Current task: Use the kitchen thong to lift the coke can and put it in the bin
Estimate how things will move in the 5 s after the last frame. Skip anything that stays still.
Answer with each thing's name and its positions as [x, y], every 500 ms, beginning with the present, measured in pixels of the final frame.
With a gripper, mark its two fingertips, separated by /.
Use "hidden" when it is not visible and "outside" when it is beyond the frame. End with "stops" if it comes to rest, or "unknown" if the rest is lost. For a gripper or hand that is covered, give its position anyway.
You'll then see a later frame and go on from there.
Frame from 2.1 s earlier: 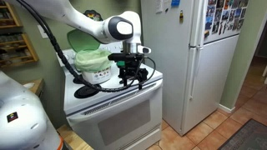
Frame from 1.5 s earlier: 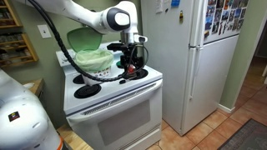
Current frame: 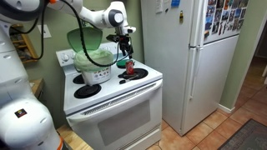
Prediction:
red coke can: [130, 67] [130, 67] [130, 67] [130, 67] [130, 67] [130, 67] [130, 67] [128, 66] [123, 66] [120, 66] [119, 68]
gripper: [131, 59]/[125, 56] [131, 59]/[125, 57] [130, 60]/[124, 57] [132, 61]/[125, 58] [132, 62]/[125, 60] [133, 63]/[126, 61] [132, 64]/[127, 62] [132, 60]/[127, 59] [124, 61]/[119, 59] [122, 62]/[116, 61] [122, 63]/[116, 62]

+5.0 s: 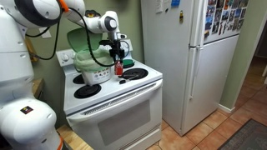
red coke can: [119, 68] [120, 71] [121, 75] stops
gripper: [122, 63]/[116, 62] [122, 67]/[116, 66] [123, 70]/[118, 69] [125, 70]/[119, 69] [126, 68]/[119, 67] [128, 67]/[121, 65] [131, 69]/[126, 65] [131, 76]/[129, 71] [128, 79]/[127, 74] [128, 81]/[127, 75] [128, 82]/[127, 77]

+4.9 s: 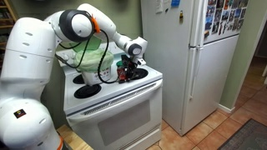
red coke can: [121, 73] [121, 73] [120, 71] [114, 63] [107, 55] [104, 47] [103, 47] [102, 47] stops
black-tipped kitchen tongs: [127, 79] [127, 79] [126, 77] [120, 70] [113, 63] [109, 55] [108, 54] stops
gripper: [128, 81]/[127, 76] [127, 81]/[127, 77] [127, 80]/[126, 76] [121, 72]/[120, 69] [114, 66]/[115, 63] [112, 58]/[113, 55] [109, 53]/[111, 50] stops

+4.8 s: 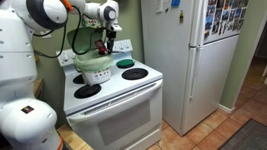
red coke can: [101, 47] [101, 48] [100, 49] [99, 48] [96, 48] [95, 49] [94, 51] [93, 52] hidden hidden hidden
black-tipped kitchen tongs: [108, 52] [108, 54] [108, 54] [106, 53] [104, 53] [102, 54] [101, 55] [102, 55] [103, 54] [105, 52] [108, 50]
gripper: [110, 54]/[111, 52] [110, 55]/[111, 53] [109, 56]/[110, 54] [109, 54]/[110, 53] [105, 55]/[106, 53] [104, 56]/[105, 55] [104, 57]/[104, 55] [104, 57]/[104, 55] [104, 57]/[104, 56] [106, 53]/[106, 53] [110, 52]/[109, 51]

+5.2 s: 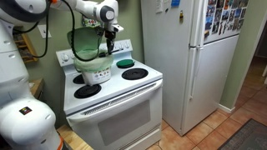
black-tipped kitchen tongs: [108, 52] [110, 55] [111, 57] [113, 67] [116, 79] [119, 84] stops
gripper: [110, 55]/[109, 54] [111, 57]/[110, 55] [112, 59]/[111, 57] [114, 68]/[112, 66] [118, 82]/[117, 80] [120, 86]/[119, 84] [122, 82]/[119, 77] [122, 82]/[119, 76] [117, 73]/[114, 68] [110, 66]/[109, 61] [110, 53]/[108, 47]

